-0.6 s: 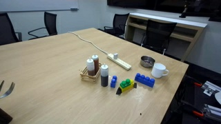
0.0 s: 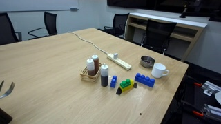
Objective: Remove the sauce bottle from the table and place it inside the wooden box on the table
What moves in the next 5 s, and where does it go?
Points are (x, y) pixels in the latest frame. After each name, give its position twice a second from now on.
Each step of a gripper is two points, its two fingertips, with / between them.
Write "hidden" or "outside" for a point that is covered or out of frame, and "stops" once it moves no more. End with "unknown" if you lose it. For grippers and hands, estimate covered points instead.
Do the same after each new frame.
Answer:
gripper: (196, 11)/(196, 7) (182, 24)/(182, 22) (167, 35)/(166, 37) (164, 36)/(164, 38) (141, 47)/(141, 54) (131, 48)/(131, 56) (130, 49)/(129, 58) (118, 59)/(118, 69) (107, 59)/(107, 69) (105, 62)/(105, 72) (105, 65)/(105, 75)

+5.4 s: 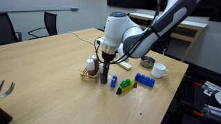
dark sauce squeeze bottle: (104, 73) (103, 72) (102, 71) (102, 69) (95, 65) (84, 59) (74, 52) (73, 52) (77, 52) (81, 56) (86, 57)
gripper: (105, 66)/(104, 75) (103, 68)/(103, 73) (102, 67)/(102, 72) (103, 65)/(102, 70) (96, 60)/(95, 65) (83, 58)/(84, 64) (75, 49)/(75, 54) (75, 49)/(74, 53) (78, 49)/(77, 54) (83, 54)/(82, 58) (87, 54)/(86, 58)

